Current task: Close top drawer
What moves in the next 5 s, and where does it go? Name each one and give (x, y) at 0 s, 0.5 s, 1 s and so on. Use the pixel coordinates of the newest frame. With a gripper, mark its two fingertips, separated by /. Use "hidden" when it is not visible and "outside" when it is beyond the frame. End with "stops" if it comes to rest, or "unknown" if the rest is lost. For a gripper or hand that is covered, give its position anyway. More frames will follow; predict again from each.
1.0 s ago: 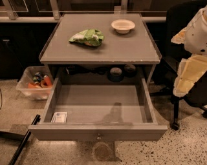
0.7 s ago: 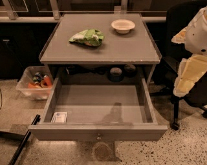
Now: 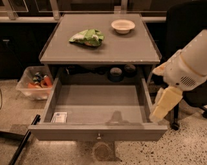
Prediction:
grey top drawer: (99, 103) (99, 103) (99, 103) (99, 103) (99, 103) (99, 103) (99, 102) (99, 95) (100, 86) (100, 84) (100, 83)
robot gripper with yellow fingers: (153, 72)/(154, 120) (140, 92)/(139, 134) (126, 114)/(125, 137) (119, 134)/(120, 143) (116, 142)/(118, 146) (115, 143)/(117, 146) (114, 139)/(115, 143) (115, 124)/(113, 144) (118, 110)/(112, 145) (117, 104)/(111, 136) (114, 103)/(110, 128)

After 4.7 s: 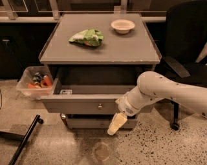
grey top drawer: (100, 83) (100, 82) (100, 81) (100, 81) (100, 81) (100, 81) (100, 79) (100, 78) (100, 75) (100, 72) (100, 72)
robot gripper with yellow fingers: (116, 102)/(110, 133) (114, 104)/(110, 126) (111, 107)/(109, 120) (111, 112)/(112, 115) (113, 107)/(114, 111) (114, 103)/(115, 106) (113, 102)/(115, 105) (113, 99)/(113, 106) (113, 91)/(110, 112) (114, 86)/(110, 111) (111, 86)/(107, 110)

